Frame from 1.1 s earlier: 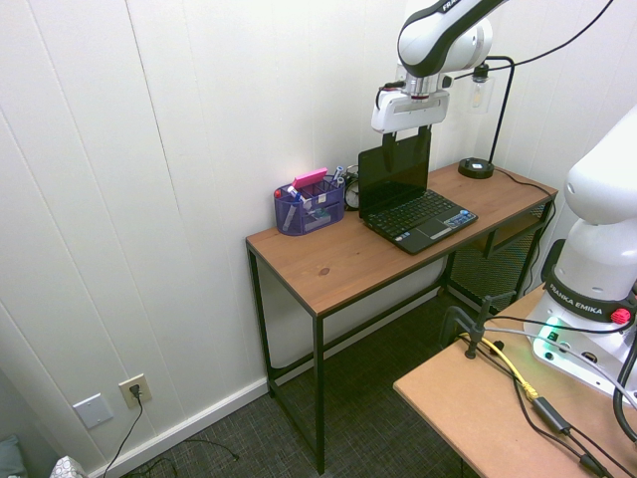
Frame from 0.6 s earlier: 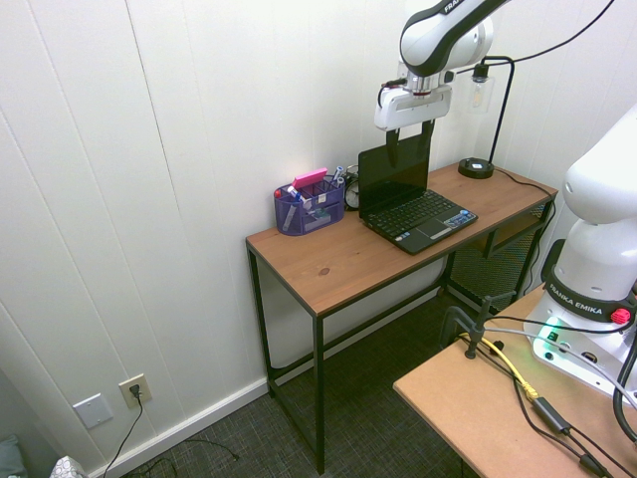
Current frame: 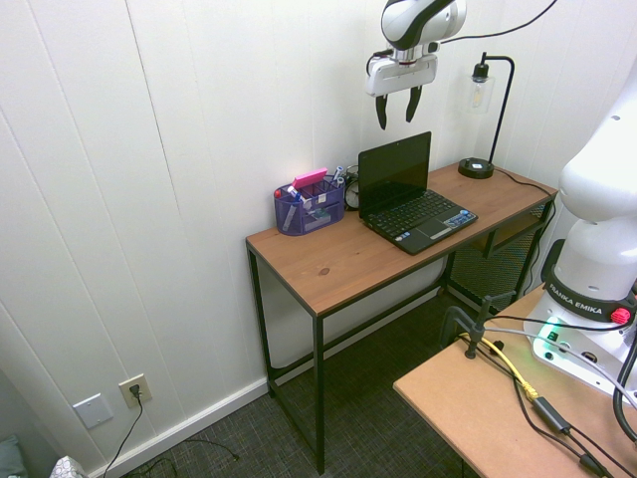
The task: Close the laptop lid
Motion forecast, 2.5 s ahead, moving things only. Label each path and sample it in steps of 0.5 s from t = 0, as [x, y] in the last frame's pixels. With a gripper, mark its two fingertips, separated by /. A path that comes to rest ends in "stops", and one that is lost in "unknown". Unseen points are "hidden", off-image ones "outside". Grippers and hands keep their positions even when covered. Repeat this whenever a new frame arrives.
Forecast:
black laptop: [409, 195] [409, 195] [409, 195] [410, 196] [412, 198] [416, 207]
robot gripper: [383, 128]/[408, 122] [377, 133]/[397, 128] [385, 146]/[394, 142] [393, 153]/[398, 151] [403, 161]/[406, 160] [413, 173]/[416, 172]

